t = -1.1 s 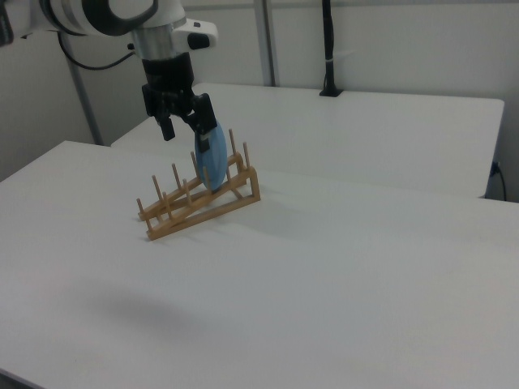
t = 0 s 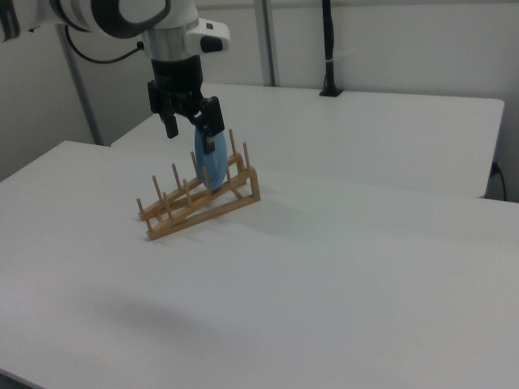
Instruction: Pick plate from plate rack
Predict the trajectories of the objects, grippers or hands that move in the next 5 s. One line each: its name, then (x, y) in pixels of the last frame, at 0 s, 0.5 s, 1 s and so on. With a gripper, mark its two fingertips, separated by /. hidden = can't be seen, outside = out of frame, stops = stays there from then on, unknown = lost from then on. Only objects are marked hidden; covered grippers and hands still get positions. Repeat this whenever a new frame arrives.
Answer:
blue plate: (211, 152) (211, 152) (211, 152) (211, 152) (211, 152) (211, 152) (211, 152) (211, 152) (210, 147) (209, 134) (213, 107)
gripper: (209, 152)/(176, 138) (211, 155)/(177, 141) (207, 154)/(172, 142) (217, 131)/(182, 124) (214, 93)/(180, 99) (217, 109)/(191, 122) (218, 111)/(198, 123) (224, 112)/(208, 123) (217, 114)/(213, 117) (216, 113)/(215, 115) (213, 89)/(211, 91)

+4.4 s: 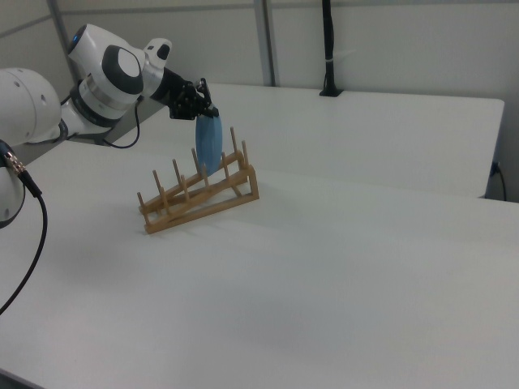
blue plate: (208, 141) (212, 114) (216, 86) (216, 98) (213, 143) (223, 208) (229, 241) (232, 252) (235, 263) stops
gripper: (216, 114)/(214, 115) (215, 96)/(213, 98) (213, 55)/(212, 57) (241, 77)/(239, 77) (238, 151)/(236, 149) (266, 222)/(263, 220) (267, 265)/(265, 264) (271, 278)/(268, 275) (291, 276)/(261, 258) (256, 200)/(223, 185) (209, 176)/(180, 165)

